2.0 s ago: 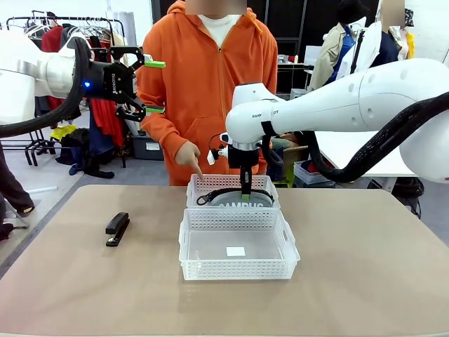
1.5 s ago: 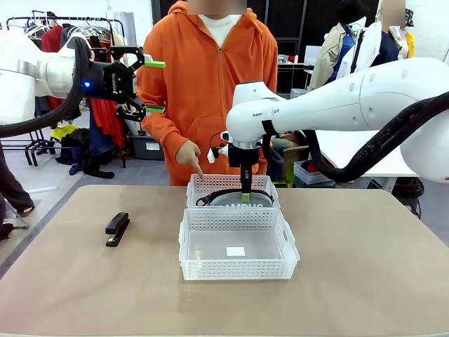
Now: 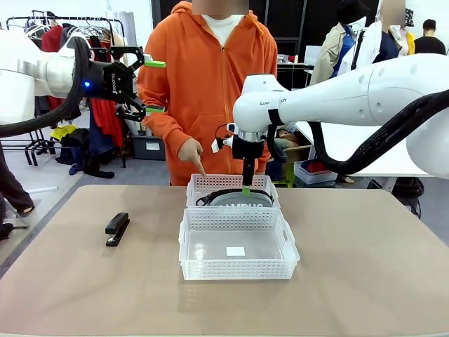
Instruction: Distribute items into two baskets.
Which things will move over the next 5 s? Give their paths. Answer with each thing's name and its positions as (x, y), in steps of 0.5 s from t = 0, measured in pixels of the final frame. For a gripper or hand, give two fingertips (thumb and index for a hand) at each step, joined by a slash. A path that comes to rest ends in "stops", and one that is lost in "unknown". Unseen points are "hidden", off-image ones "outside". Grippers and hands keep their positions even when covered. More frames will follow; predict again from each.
hand on the left: (201, 156)/(205, 176) (198, 154)/(201, 168) (196, 151)/(197, 160) (183, 172)/(181, 178) (174, 191)/(169, 197) (173, 194)/(168, 201) (172, 194)/(167, 201) (171, 194)/(167, 201) (165, 190)/(158, 200) (156, 183)/(143, 199) (146, 176)/(129, 198)
robot's right gripper: (248, 182)/(246, 194) (260, 166)/(251, 172) (288, 138)/(269, 130) (314, 106)/(295, 85) (318, 108)/(300, 86) (327, 102)/(310, 76) (356, 97)/(351, 59) (345, 113)/(345, 74) stops

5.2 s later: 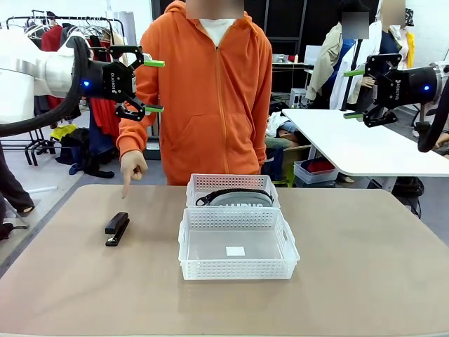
hand on the left: (142, 173)/(123, 198) (142, 172)/(123, 197) (143, 170)/(125, 194) (147, 169)/(129, 195) (150, 170)/(131, 195) (150, 170)/(132, 196) (151, 172)/(134, 197) (152, 173)/(135, 198) stops
robot's left gripper: (164, 67)/(164, 107) (164, 67)/(164, 107) (165, 69)/(164, 109) (160, 102)/(145, 129) (144, 129)/(119, 138) (144, 138)/(117, 144) (141, 150)/(114, 153) (137, 181)/(107, 181) (136, 204)/(104, 206) (131, 225)/(100, 225) (131, 226)/(102, 225)

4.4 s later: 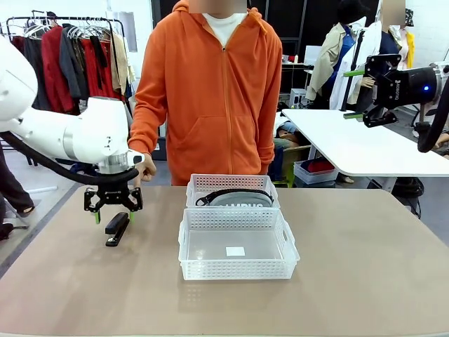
black stapler: (117, 228) (117, 228) (117, 228) (116, 227) (108, 191) (99, 155) (100, 114) (109, 106) stops
hand on the left: (152, 175)/(135, 199) (152, 176)/(135, 199) (152, 176)/(136, 198) (153, 174)/(138, 196) (154, 172)/(138, 195) (155, 170)/(139, 193) (155, 168)/(139, 192) (154, 168)/(139, 191) (166, 166)/(161, 169) (177, 183)/(173, 186) (184, 174)/(180, 182)
robot's left gripper: (131, 221)/(99, 221) (132, 226)/(102, 226) (126, 227)/(106, 227) (121, 227)/(111, 227) (116, 200)/(106, 200) (106, 155)/(95, 155) (107, 116)/(96, 117) (114, 104)/(103, 105) stops

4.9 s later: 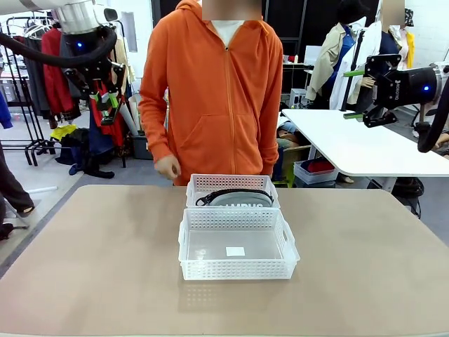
black stapler: (109, 107) (109, 107) (109, 107) (112, 108) (128, 99) (154, 93) (164, 93) (169, 96) (197, 120) (227, 149) (238, 180)
hand on the left: (180, 173)/(175, 178) (201, 174)/(200, 199) (203, 180)/(203, 208) (205, 176)/(204, 203) stops
robot's left gripper: (114, 106)/(103, 106) (114, 106)/(103, 106) (114, 106)/(103, 106) (117, 107)/(105, 107) (130, 98)/(121, 96) (153, 93)/(149, 88) (164, 94)/(160, 90) (164, 95)/(160, 91) (199, 116)/(196, 110) (227, 156)/(226, 149) (241, 192)/(240, 185)

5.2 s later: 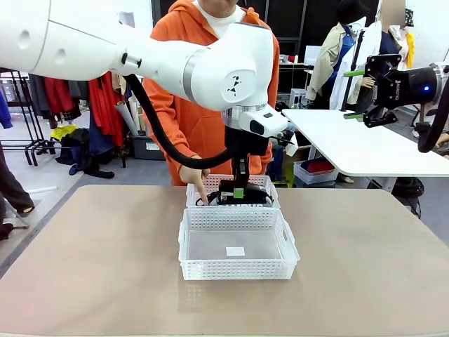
black stapler: (242, 193) (243, 194) (243, 203) (243, 222) (241, 232) (239, 238) (238, 245) stops
robot's left gripper: (239, 195)/(238, 188) (241, 193)/(240, 186) (241, 203)/(241, 196) (240, 225)/(240, 218) (238, 234)/(238, 227) (237, 245)/(236, 238) (236, 248)/(235, 241) (237, 250)/(235, 236) (236, 248)/(233, 229) (236, 243)/(232, 223) (238, 237)/(233, 217)

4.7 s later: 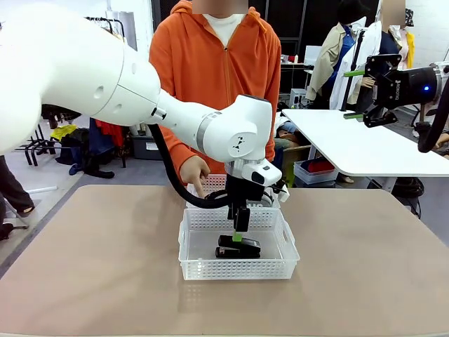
hand on the left: (205, 177)/(204, 203) (205, 177)/(204, 203) (199, 168)/(196, 186) (191, 177)/(188, 191) (183, 187)/(179, 197) (176, 194)/(172, 201) (173, 195)/(168, 201) stops
robot's left gripper: (237, 239)/(233, 219) (238, 238)/(233, 219) (238, 238)/(234, 219) (242, 225)/(234, 211) (225, 188)/(209, 188) (201, 179)/(186, 184) (206, 179)/(190, 185) (185, 138)/(169, 159) (164, 100)/(158, 133) (159, 85)/(158, 119) (158, 81)/(158, 116)

